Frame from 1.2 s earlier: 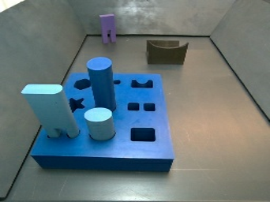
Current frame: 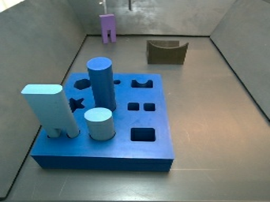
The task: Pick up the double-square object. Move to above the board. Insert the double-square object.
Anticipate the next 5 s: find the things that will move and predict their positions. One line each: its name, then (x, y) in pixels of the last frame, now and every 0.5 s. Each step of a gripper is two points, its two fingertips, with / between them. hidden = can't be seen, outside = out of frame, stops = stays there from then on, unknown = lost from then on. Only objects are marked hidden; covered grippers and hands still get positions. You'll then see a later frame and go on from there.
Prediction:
purple double-square peg: (108, 28) (108, 28) (108, 28) (109, 28) (110, 27) (111, 24) (109, 16) (106, 8) (103, 3) hidden hidden
gripper: (129, 11)/(108, 14) (120, 15)/(99, 18) (119, 23)/(99, 25) (113, 24)/(104, 25) (114, 23)/(105, 24) (116, 21)/(106, 22) (113, 12)/(103, 13) outside outside outside outside

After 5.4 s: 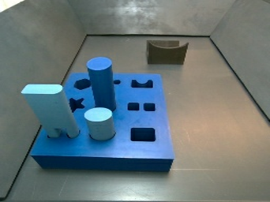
purple double-square peg: hidden hidden hidden hidden hidden (138, 20) (141, 42) (143, 63) (143, 77) (142, 87) (141, 93)
gripper: outside outside outside outside outside (155, 12)/(130, 11) (162, 53)/(140, 51) (158, 67)/(137, 67) (153, 73)/(133, 74) (152, 82)/(132, 83) (150, 95)/(131, 96)

